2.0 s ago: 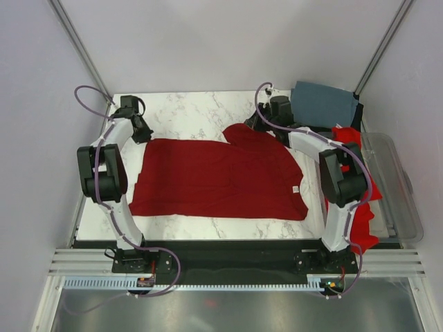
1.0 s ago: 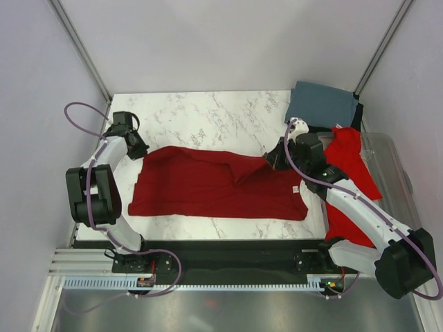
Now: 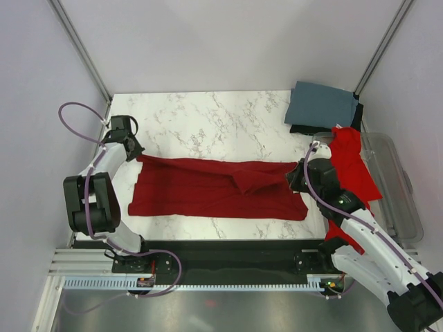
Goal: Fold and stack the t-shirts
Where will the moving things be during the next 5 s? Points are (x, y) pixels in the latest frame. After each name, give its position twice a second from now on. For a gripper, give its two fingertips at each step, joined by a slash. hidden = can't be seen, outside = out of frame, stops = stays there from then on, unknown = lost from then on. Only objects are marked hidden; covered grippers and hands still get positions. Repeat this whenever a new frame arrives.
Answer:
dark red t-shirt: (218, 188) (218, 189) (218, 190) (216, 187) (213, 178) (216, 171) (219, 169) stops
robot's left gripper: (137, 154)/(137, 154) (110, 165)/(129, 150) (127, 161)/(146, 149) (156, 182)/(175, 175) (167, 192)/(185, 183) (206, 214)/(221, 205) (217, 218)/(235, 208) (191, 210)/(211, 202) (174, 228)/(192, 221) (175, 233)/(191, 227) (184, 231)/(190, 229)
robot's right gripper: (287, 175)/(287, 175) (283, 182)/(299, 187) (272, 185)/(287, 192) (261, 185)/(278, 193) (240, 144)/(255, 149) (222, 113)/(234, 118) (221, 108)/(233, 113) (232, 129)/(251, 131) (242, 237)/(254, 237) (245, 234)/(254, 235) (244, 233)/(244, 233)

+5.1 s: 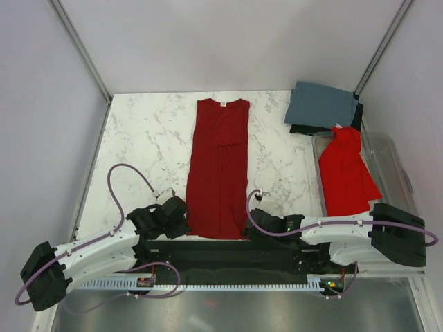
dark red t-shirt: (219, 169) (220, 170) (221, 166) (221, 149) (221, 148) (221, 147) (221, 147) (221, 147) (221, 147) (221, 147) (222, 157)
robot's left gripper: (186, 231)/(190, 229) (193, 227)/(193, 227) (195, 207)/(195, 207) (188, 170)/(188, 170) (191, 155)/(191, 155) (188, 141)/(201, 137) (174, 151)/(189, 144) (179, 188)/(193, 181) (186, 187)/(194, 183) (194, 185)/(194, 185) (188, 173)/(188, 173)
robot's right gripper: (244, 233)/(244, 233) (250, 233)/(250, 233) (246, 212)/(246, 212) (254, 171)/(254, 171) (252, 155)/(252, 155) (241, 139)/(252, 139) (251, 146)/(264, 149) (243, 182)/(254, 185) (245, 184)/(247, 185) (246, 184)/(246, 184) (254, 173)/(254, 173)

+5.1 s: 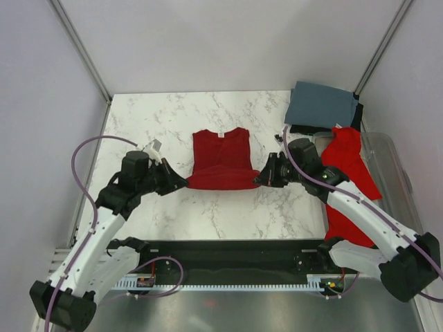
dark red t-shirt: (222, 160) (223, 184) (224, 187) (225, 185) (226, 182) (226, 181) (226, 182) (226, 183) (226, 183) (226, 183) (223, 185)
robot's left gripper: (187, 182)/(187, 182) (180, 208)/(180, 208) (183, 194)/(183, 194) (191, 169)/(191, 169) (186, 155)/(202, 146) (187, 164)/(204, 157) (197, 199)/(211, 193) (179, 174)/(197, 170) (157, 186)/(177, 184) (158, 189)/(177, 190) (163, 197)/(180, 199)
robot's right gripper: (255, 181)/(255, 181) (260, 210)/(260, 210) (256, 197)/(256, 197) (258, 177)/(258, 177) (245, 154)/(264, 158) (225, 170)/(243, 172) (235, 198)/(251, 201) (244, 181)/(264, 181) (253, 176)/(272, 177) (243, 166)/(254, 167) (244, 173)/(244, 173)

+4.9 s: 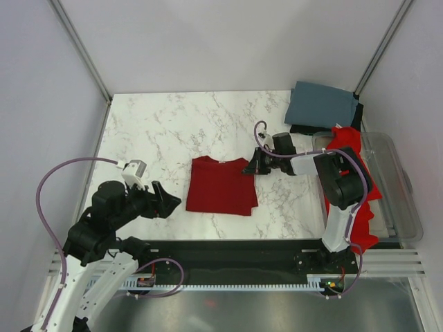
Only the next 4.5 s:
dark red t-shirt: (221, 186) (238, 169) (271, 127) (288, 108) (307, 98) (318, 96) (319, 101) stops
robot's right gripper: (244, 173)/(244, 173) (252, 146)/(252, 146) (278, 102)/(278, 102) (300, 80)/(300, 80) (323, 76)/(323, 76) (338, 72)/(338, 72) (338, 78)/(358, 82) (350, 50)/(371, 62) (255, 138)/(277, 141) (241, 205)/(262, 203)

